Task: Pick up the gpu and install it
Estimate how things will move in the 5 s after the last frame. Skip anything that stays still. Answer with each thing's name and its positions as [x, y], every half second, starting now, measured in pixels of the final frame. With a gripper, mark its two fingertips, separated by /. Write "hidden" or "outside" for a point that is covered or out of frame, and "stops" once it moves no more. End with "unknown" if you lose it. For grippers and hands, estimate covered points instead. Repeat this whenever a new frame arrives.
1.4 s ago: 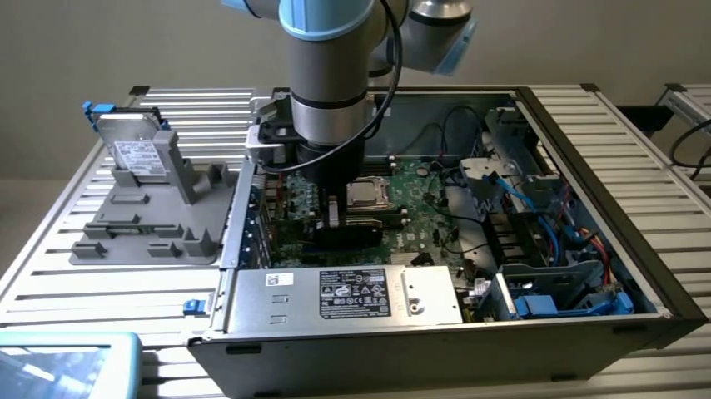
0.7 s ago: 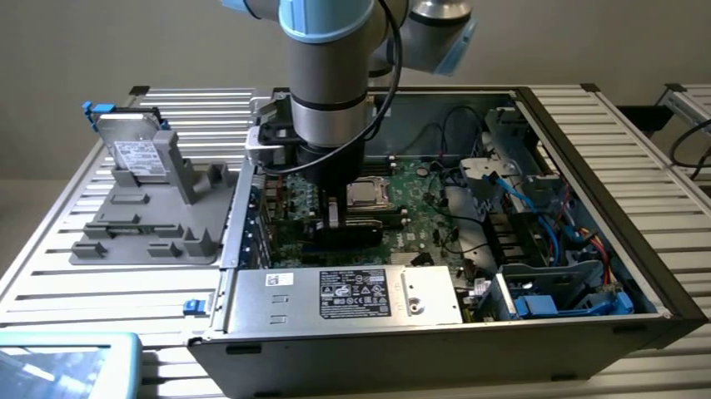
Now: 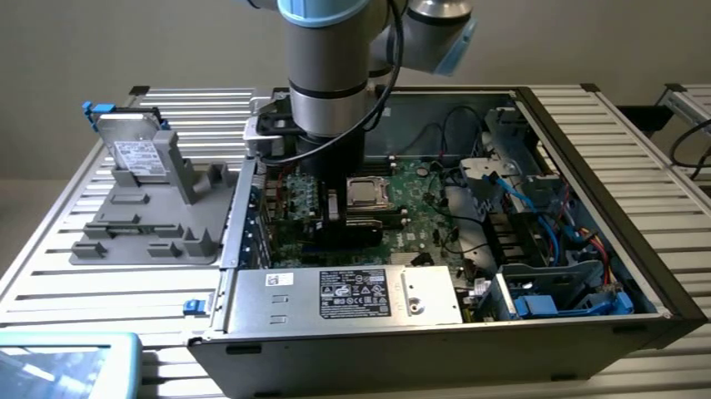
gripper: [332, 223]/[333, 241] [332, 212]/[333, 231] [332, 204]/[333, 222] [332, 204]/[333, 222] [332, 204]/[333, 222] [332, 204]/[333, 222] [332, 209]/[333, 218] [333, 213]/[333, 214] [329, 214]/[329, 215] [323, 214]/[323, 215] [320, 215]/[320, 216]

